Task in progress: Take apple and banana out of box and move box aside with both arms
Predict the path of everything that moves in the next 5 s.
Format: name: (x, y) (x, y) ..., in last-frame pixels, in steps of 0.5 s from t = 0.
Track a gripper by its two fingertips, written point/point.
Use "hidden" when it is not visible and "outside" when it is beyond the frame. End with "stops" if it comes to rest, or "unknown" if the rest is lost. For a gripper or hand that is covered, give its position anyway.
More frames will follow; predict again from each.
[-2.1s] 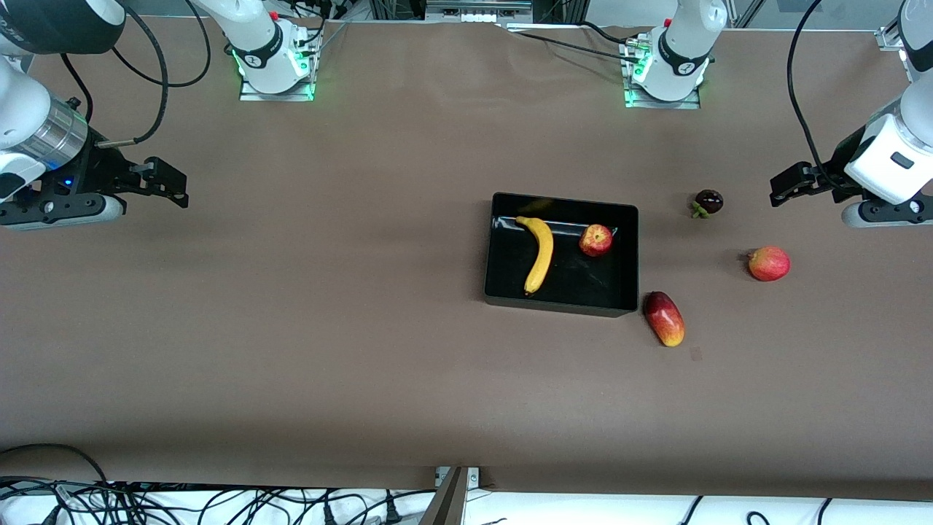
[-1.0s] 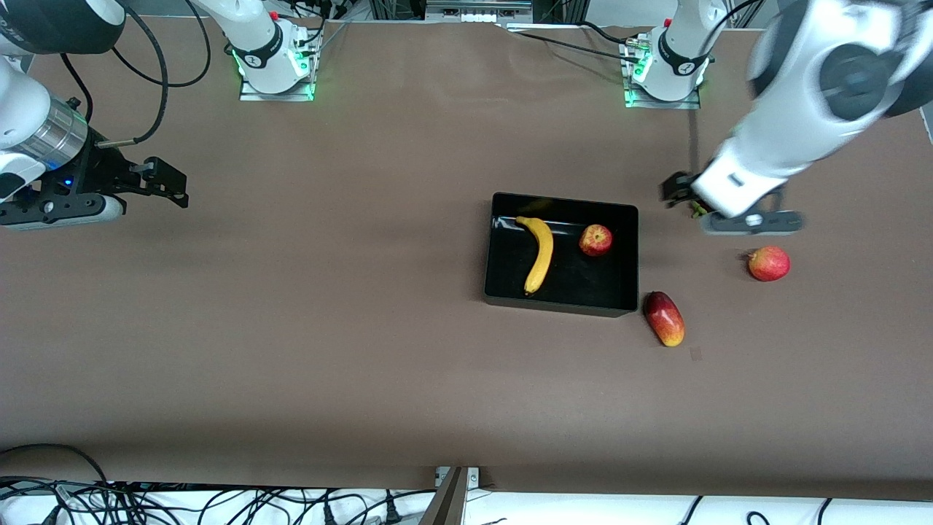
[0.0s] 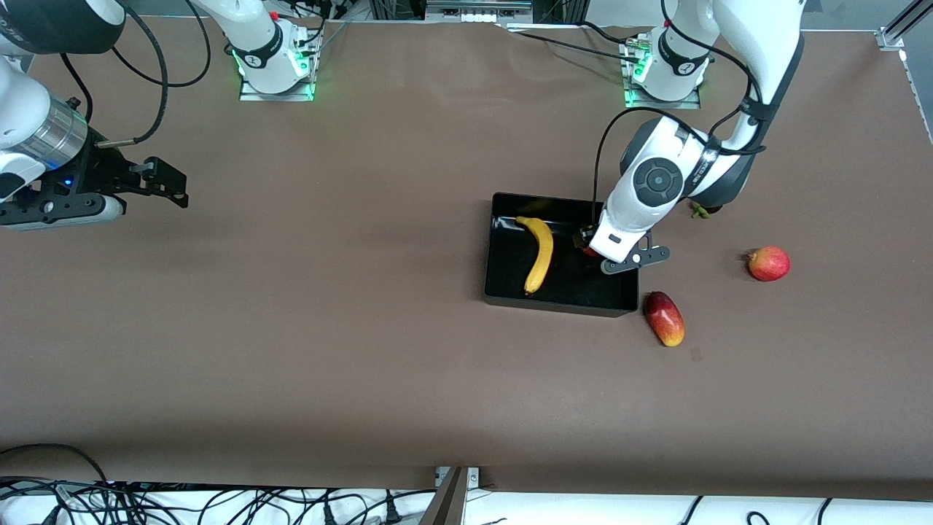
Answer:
red apple: (595, 239) hidden hidden hidden (682, 225) (672, 228) stops
robot's left gripper: (585, 244)/(623, 234) (573, 245)/(610, 237) (578, 245)/(605, 239) (616, 231)/(648, 224) (684, 229)/(717, 232) (659, 223)/(687, 227) (653, 223)/(690, 229) (675, 219)/(719, 226) (575, 229)/(618, 239) (526, 242)/(563, 250) (522, 241)/(557, 249)

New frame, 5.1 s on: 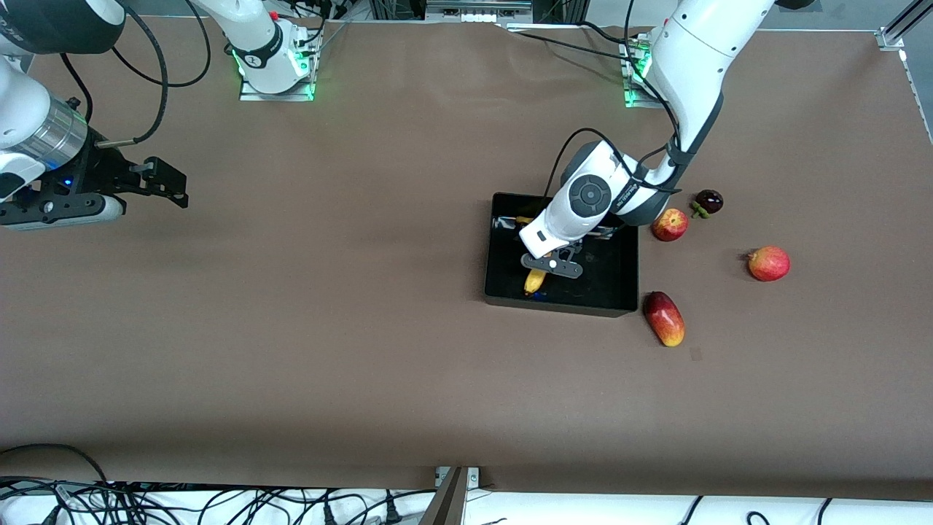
yellow banana: (538, 254) (538, 254) (541, 251) (557, 246) (607, 251) (644, 265) (681, 278) (708, 289) stops
robot's left gripper: (523, 242)/(558, 250) (535, 249)/(555, 253) (537, 250)/(550, 253) (550, 241)/(565, 243) (626, 250)/(642, 250) (725, 285)/(741, 286) (701, 288)/(716, 290) (706, 286)/(730, 289) (732, 277)/(777, 281) (758, 240)/(810, 244) (812, 175)/(874, 178)
robot's right gripper: (127, 210)/(183, 203) (127, 210)/(183, 203) (127, 210)/(183, 203) (127, 210)/(183, 203) (127, 210)/(183, 203) (127, 210)/(183, 203) (128, 209)/(184, 203) (130, 213)/(187, 207) (145, 223)/(199, 217) (185, 238)/(236, 230) (262, 226)/(311, 217)

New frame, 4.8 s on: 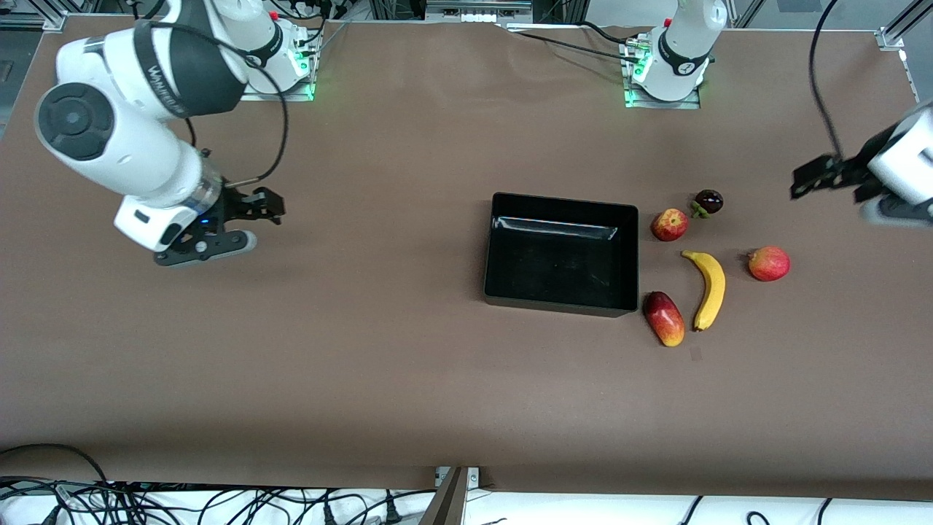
black plastic box: (561, 254) (561, 254) (561, 254) (562, 254) (564, 255) (553, 271) (456, 295) (364, 298) (300, 297) (282, 294) (284, 289)
robot's left gripper: (795, 193)/(854, 196) (824, 171)/(888, 174) (809, 169)/(873, 171) (810, 169)/(873, 171) (808, 170)/(871, 171) (812, 175)/(875, 175) (796, 183)/(855, 181) (788, 183)/(846, 180) (786, 173)/(844, 171) (780, 140)/(836, 144) (759, 146)/(816, 151)
robot's right gripper: (227, 231)/(277, 220) (349, 230)/(395, 227) (447, 222)/(489, 225) (478, 221)/(514, 226) (491, 227)/(501, 228) (482, 237)/(484, 237) (375, 268)/(377, 268) (270, 279)/(272, 279) (221, 278)/(223, 278) (216, 271)/(218, 271) (219, 269)/(221, 269)

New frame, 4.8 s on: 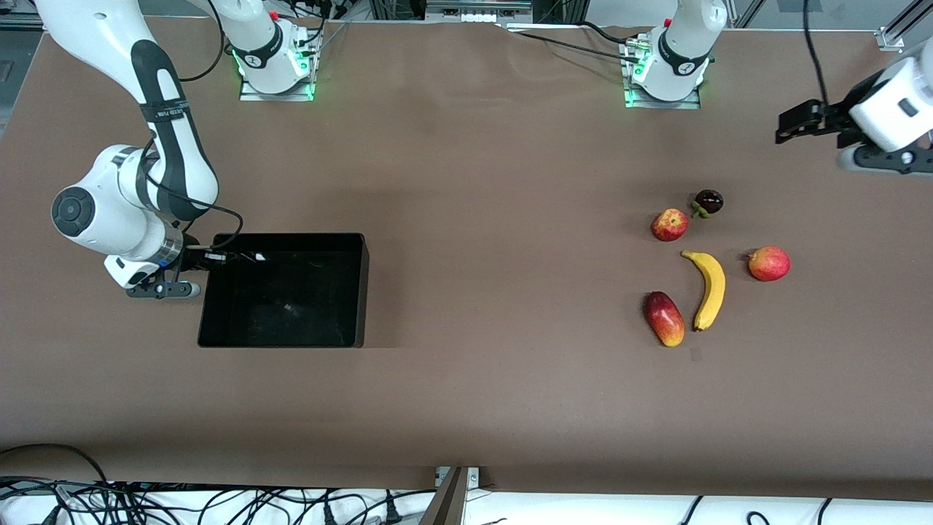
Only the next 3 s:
robot's left gripper: (777, 139)/(834, 143) (757, 151)/(815, 155) (755, 155)/(813, 159) (752, 154)/(810, 158) (761, 158)/(819, 162) (747, 170)/(808, 177) (760, 177)/(821, 181)
robot's right gripper: (220, 269)/(222, 269) (218, 269)/(220, 269) (201, 277)/(222, 275) (160, 254)/(205, 249) (117, 199)/(170, 193) (105, 183)/(158, 177) (92, 184)/(146, 179)

